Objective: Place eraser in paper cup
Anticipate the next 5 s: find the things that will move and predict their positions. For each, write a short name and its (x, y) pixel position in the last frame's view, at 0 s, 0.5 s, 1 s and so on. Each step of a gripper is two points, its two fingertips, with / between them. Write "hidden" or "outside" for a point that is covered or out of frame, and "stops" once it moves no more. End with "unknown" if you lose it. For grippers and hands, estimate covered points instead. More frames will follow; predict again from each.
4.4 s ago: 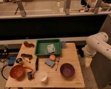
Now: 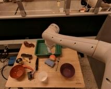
robot's right gripper: (53, 53)/(46, 44) (49, 52)/(41, 43) (47, 52)/(39, 44) (46, 52)/(36, 45) (44, 52)/(35, 45) (43, 51)/(33, 45) (42, 51)/(32, 45) (41, 50)/(31, 45) (40, 50)/(30, 45) (40, 50)/(29, 46) (39, 51)/(29, 47)

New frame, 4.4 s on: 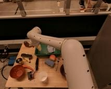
black eraser: (27, 56) (27, 56) (27, 56) (27, 56) (27, 56) (27, 56) (27, 55) (28, 55) (29, 54) (29, 54) (30, 53)
robot's right gripper: (40, 50)/(29, 46) (39, 50)/(29, 47) (39, 51)/(29, 48) (39, 51)/(28, 49) (35, 49)/(24, 50) (33, 48)/(23, 53) (31, 50)/(23, 57) (31, 52)/(24, 59) (33, 53)/(25, 59) (31, 55)/(27, 58) (29, 56)/(29, 56)

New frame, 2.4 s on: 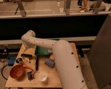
black eraser: (27, 56) (27, 55) (28, 55) (29, 54) (29, 54) (30, 54) (31, 53) (31, 53) (32, 53) (33, 55) (35, 57)
robot's right gripper: (33, 48)/(23, 52) (31, 50)/(23, 56) (31, 52)/(24, 59) (32, 53)/(25, 60) (31, 54)/(26, 59) (29, 56)/(29, 56) (31, 54)/(30, 55) (31, 54)/(31, 54) (33, 54)/(33, 54) (35, 54)/(35, 55) (38, 55)/(38, 55)

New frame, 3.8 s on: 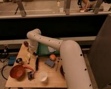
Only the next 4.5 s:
black eraser: (32, 52) (33, 54) (34, 56) (35, 58) (36, 60) (38, 61) (39, 63) (40, 65) (41, 67) (42, 68)
robot's right gripper: (33, 54)/(32, 54) (35, 54)/(34, 54) (37, 54)/(37, 55) (40, 55)/(39, 56) (42, 58)/(41, 58) (43, 61)/(43, 61) (44, 64)/(43, 65) (44, 69)/(44, 70) (44, 71)/(43, 72) (45, 70)/(44, 70)

